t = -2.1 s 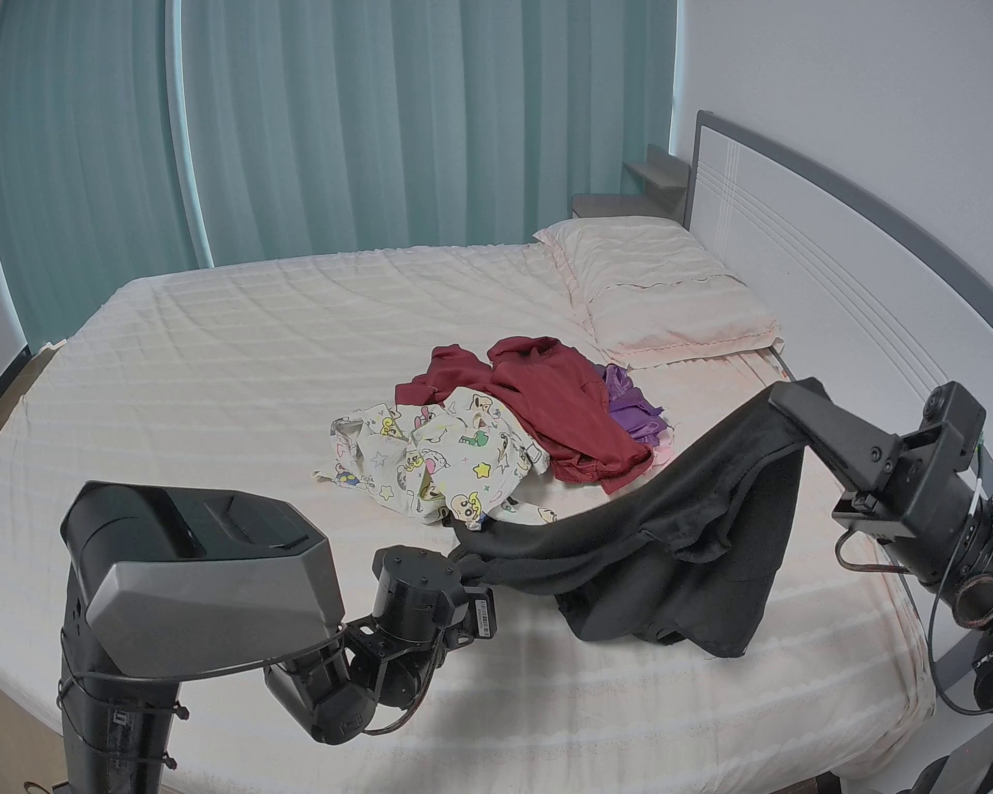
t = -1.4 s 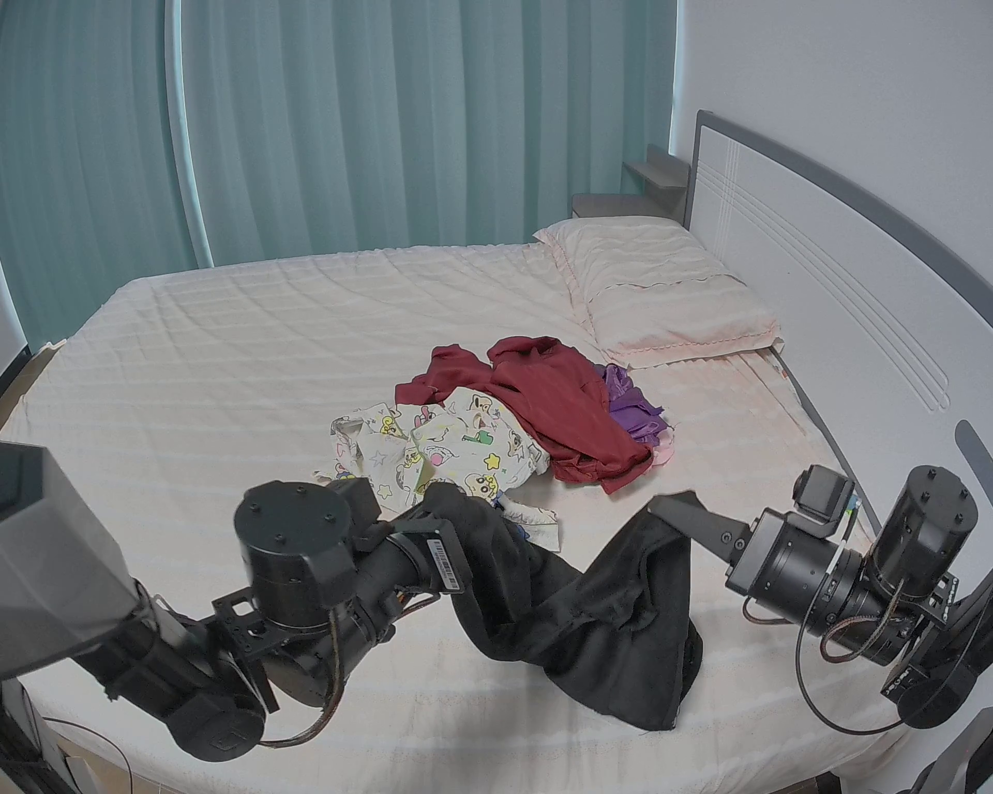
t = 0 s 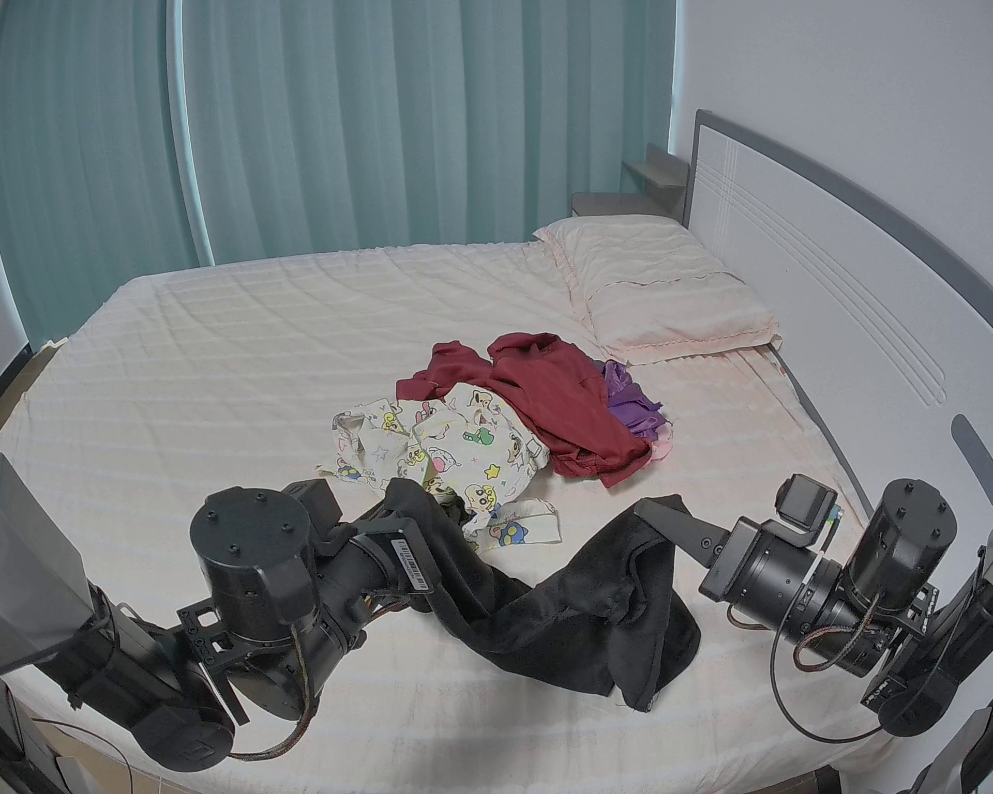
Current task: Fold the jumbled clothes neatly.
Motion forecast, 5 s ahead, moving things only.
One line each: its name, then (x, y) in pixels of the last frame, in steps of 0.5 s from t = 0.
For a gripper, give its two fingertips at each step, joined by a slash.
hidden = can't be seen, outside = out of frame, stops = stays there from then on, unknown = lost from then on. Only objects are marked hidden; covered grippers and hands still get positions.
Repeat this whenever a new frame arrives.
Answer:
black T-shirt: (562, 609) (549, 572) (546, 564) (551, 555) (554, 560) (558, 566) (562, 571) (557, 573) (555, 579) (576, 560) (574, 551)
white cartoon-print garment: (444, 456) (447, 425) (452, 420) (500, 420) (554, 418) (608, 416) (663, 414) (708, 413) (718, 408) (706, 384) (696, 368)
robot's left gripper: (403, 497)/(409, 496) (401, 494)/(406, 493) (383, 488)/(389, 487) (379, 487)/(384, 486) (376, 488)/(382, 487) (373, 490)/(378, 489) (367, 488)/(373, 487) (361, 490)/(366, 489) (345, 528)/(350, 527) (337, 534)/(342, 533) (274, 465)/(279, 463)
robot's right gripper: (643, 504)/(645, 506) (658, 490)/(660, 492) (661, 484)/(663, 486) (652, 474)/(655, 475) (653, 470)/(655, 471) (652, 468)/(655, 468) (652, 468)/(655, 468) (666, 468)/(669, 468) (695, 478)/(698, 478) (788, 463)/(788, 463) (916, 300)/(911, 302)

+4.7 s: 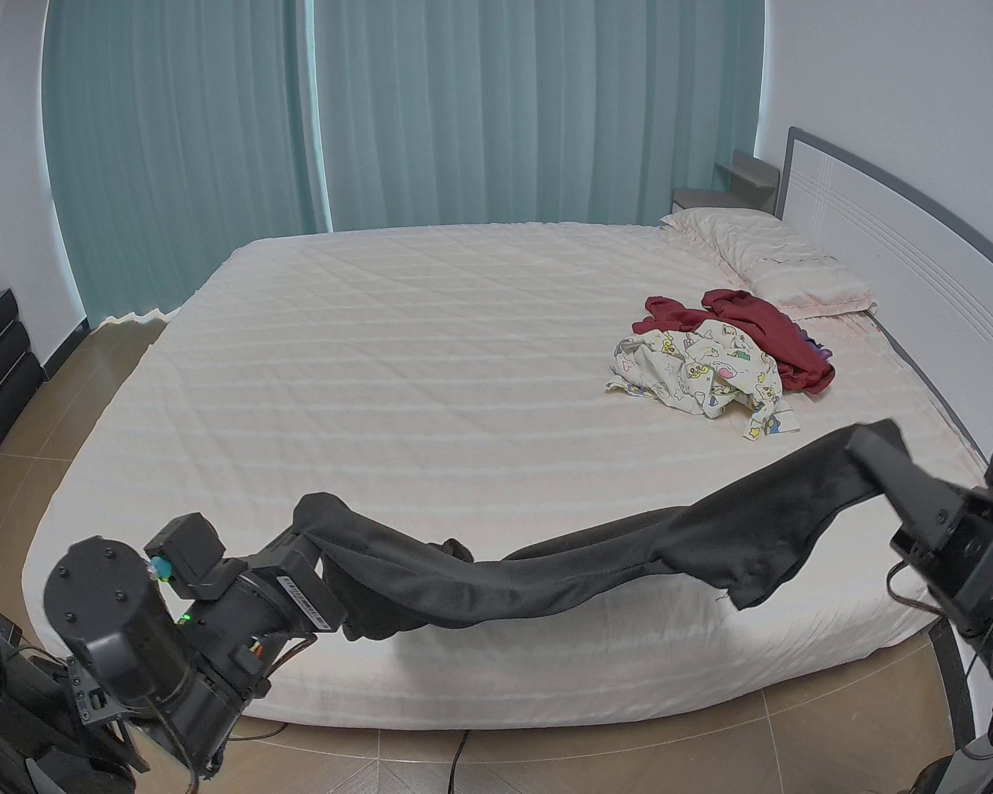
black T-shirt: (586, 551) (566, 551) (518, 554) (516, 580) (514, 606) (504, 630) (500, 651) (498, 659) (498, 659) (498, 664) (498, 673)
white cartoon-print garment: (700, 372) (694, 364) (700, 372) (713, 399) (726, 426) (728, 428) (728, 428) (728, 428) (728, 428) (729, 432) (732, 439)
robot's left gripper: (318, 514)/(323, 513) (257, 425)/(262, 422) (301, 420)/(305, 418) (310, 438)/(315, 436) (326, 469)/(330, 467) (312, 498)/(361, 478) (269, 489)/(333, 466) (259, 485)/(324, 465) (244, 600)/(308, 582) (226, 603)/(275, 564) (239, 604)/(289, 565)
robot's right gripper: (862, 433)/(859, 433) (839, 237)/(838, 241) (715, 286)/(718, 289) (689, 294)/(691, 297) (671, 352)/(674, 354) (645, 390)/(670, 406) (669, 439)/(717, 468) (680, 478)/(727, 506) (709, 567)/(752, 590) (712, 597)/(754, 618) (693, 592)/(736, 611)

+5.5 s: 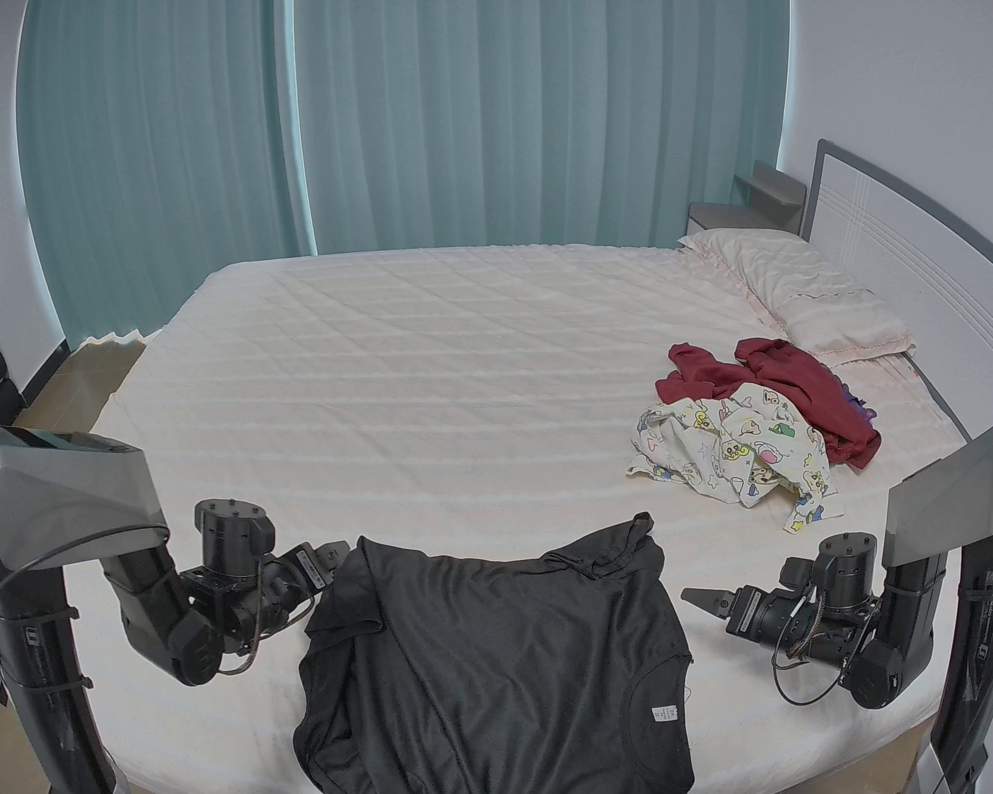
black T-shirt: (498, 682) (499, 682) (499, 681) (496, 678) (491, 673) (489, 647) (491, 613) (494, 582) (491, 556) (470, 504) (465, 492)
robot's left gripper: (287, 579)/(344, 546) (314, 595)/(383, 589) (343, 604)/(349, 604) (292, 546)/(296, 545) (267, 540)/(271, 539) (255, 535)/(259, 534) (247, 499)/(251, 498) (246, 483)/(250, 482) (238, 462)/(241, 460) (248, 485)/(251, 484) (224, 464)/(228, 463)
robot's right gripper: (686, 591)/(729, 610) (686, 594)/(731, 612) (680, 592)/(726, 610) (655, 550)/(702, 570) (620, 557)/(665, 568) (648, 509)/(652, 510) (664, 400)/(667, 402) (686, 348)/(689, 350) (708, 332)/(711, 334) (687, 375)/(690, 377) (715, 368)/(718, 370)

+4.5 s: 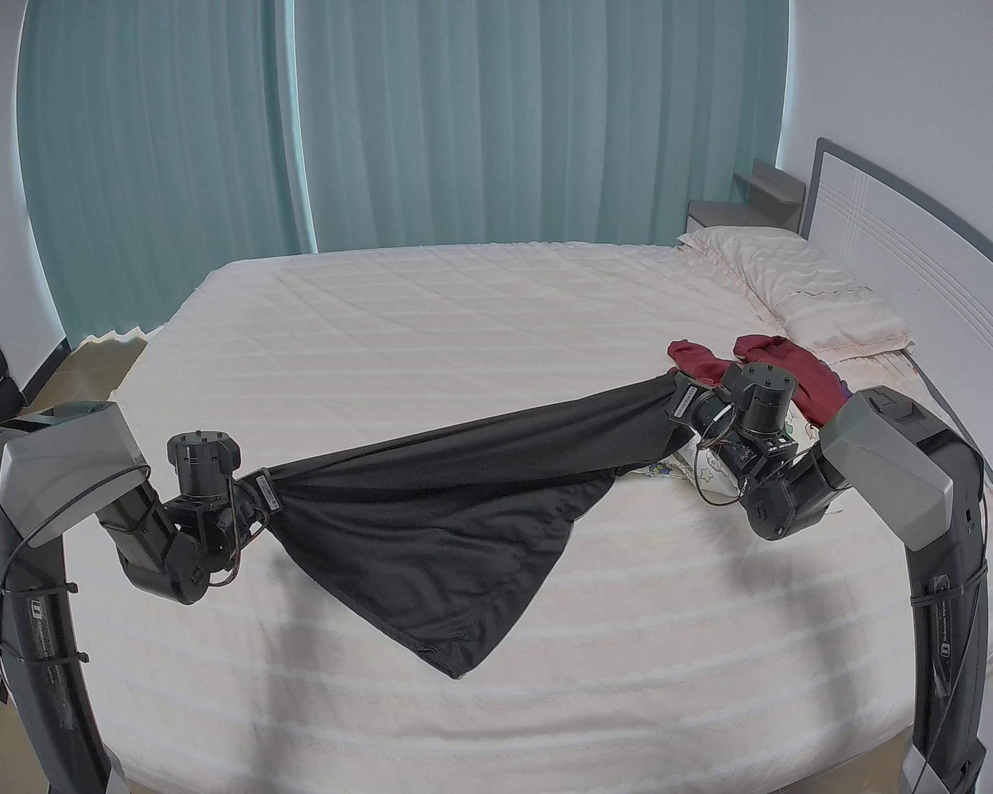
black T-shirt: (470, 504) (465, 492) (458, 471) (500, 488) (514, 490) (504, 518) (493, 546) (494, 574) (495, 602) (495, 603) (496, 581)
robot's left gripper: (248, 485)/(251, 484) (224, 464)/(228, 463) (162, 420)/(165, 418) (107, 441)/(110, 438) (73, 414)/(76, 411) (161, 461)/(164, 459) (218, 457)/(221, 455) (255, 473)/(260, 470) (240, 501)/(293, 469) (224, 558)/(280, 526) (217, 644)/(272, 611)
robot's right gripper: (687, 375)/(690, 377) (715, 368)/(718, 370) (797, 340)/(800, 342) (879, 313)/(881, 316) (919, 250)/(918, 256) (785, 308)/(786, 313) (730, 337)/(733, 340) (708, 383)/(711, 386) (682, 395)/(722, 433) (694, 465)/(737, 500) (722, 541)/(764, 571)

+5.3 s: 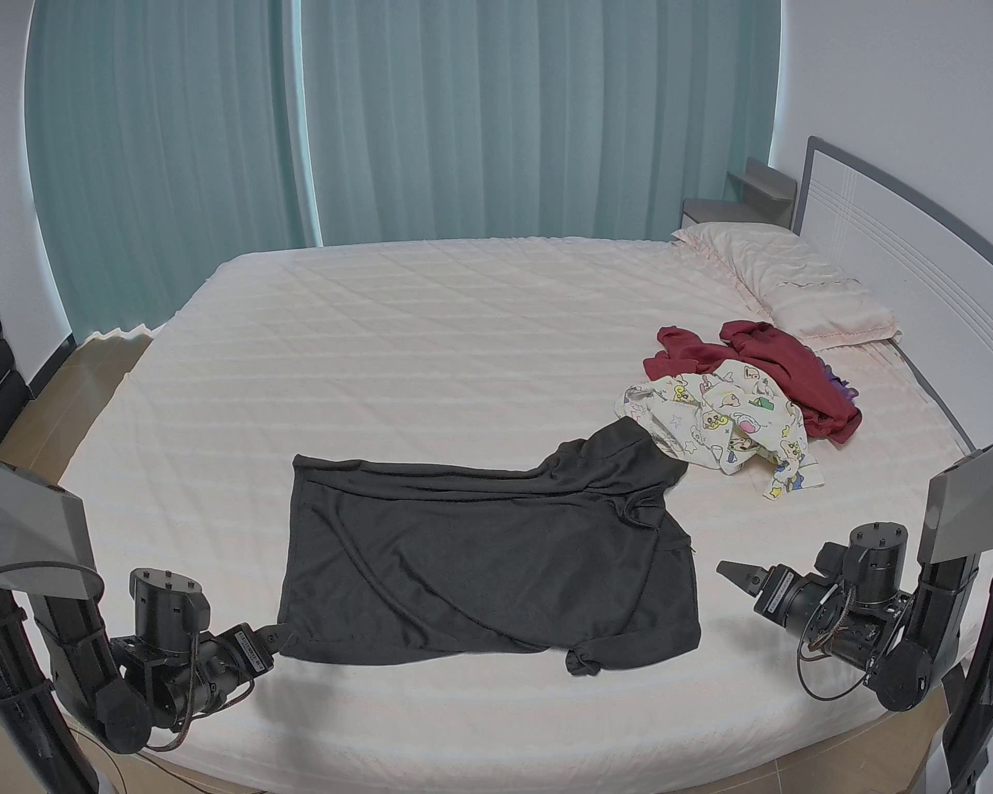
robot's left gripper: (227, 660)/(285, 630) (252, 639)/(313, 616) (245, 647)/(305, 622) (264, 642)/(326, 612) (296, 652)/(361, 623) (265, 639)/(330, 606) (257, 609)/(315, 580) (273, 621)/(330, 596) (304, 614)/(307, 612) (281, 593)/(284, 592) (264, 590)/(267, 588)
robot's right gripper: (723, 564)/(766, 592) (712, 571)/(757, 597) (711, 570)/(755, 596) (711, 564)/(754, 593) (710, 562)/(752, 592) (705, 561)/(747, 590) (700, 564)/(743, 593) (697, 574)/(740, 602) (676, 588)/(723, 612) (649, 600)/(702, 617) (677, 574)/(680, 575)

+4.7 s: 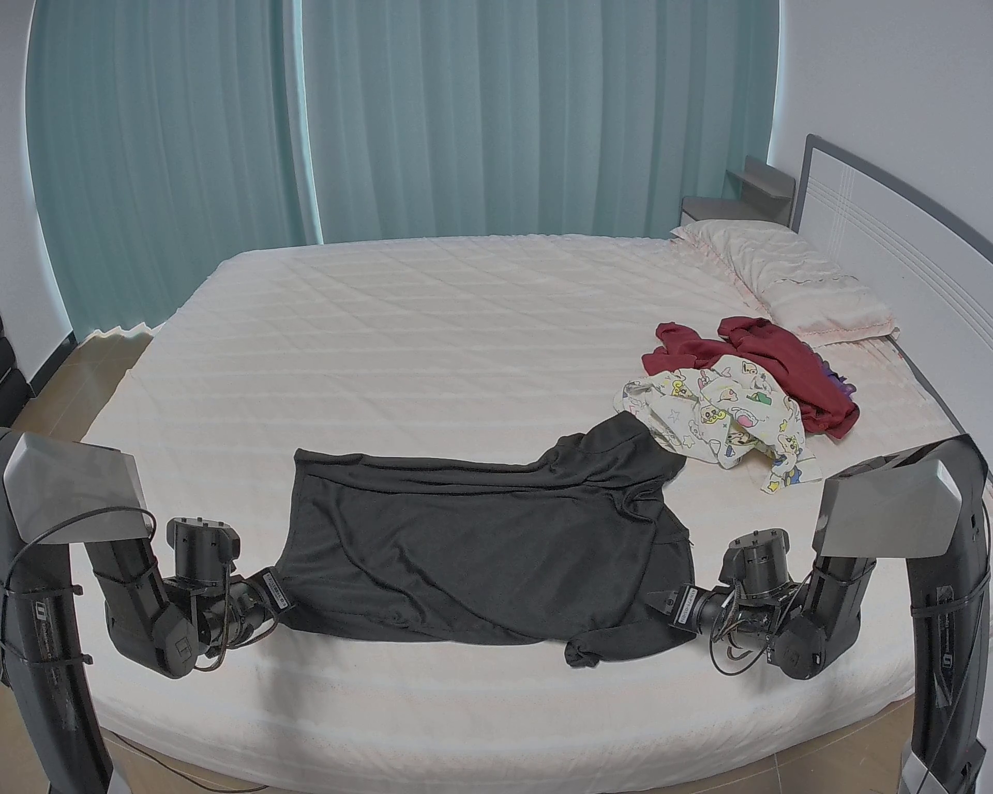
black T-shirt: (498, 546) (498, 542) (499, 542) (502, 549) (505, 555) (506, 558) (506, 558) (506, 558) (506, 558) (506, 561) (506, 573)
robot's left gripper: (276, 592)/(279, 590) (260, 589)/(263, 587) (248, 595)/(251, 594) (232, 620)/(235, 619) (239, 610)/(243, 609) (254, 605)/(257, 603) (256, 608)/(259, 607) (256, 608)/(259, 607) (256, 609)/(259, 608) (256, 609)/(259, 608) (246, 602)/(249, 601)
robot's right gripper: (650, 595)/(694, 610) (686, 546)/(689, 548) (723, 558)/(726, 560) (752, 595)/(754, 596) (723, 570)/(726, 571) (676, 554)/(706, 567) (690, 543)/(735, 569) (668, 626)/(720, 630) (648, 648)/(705, 636) (673, 645)/(681, 643) (697, 673)/(701, 672)

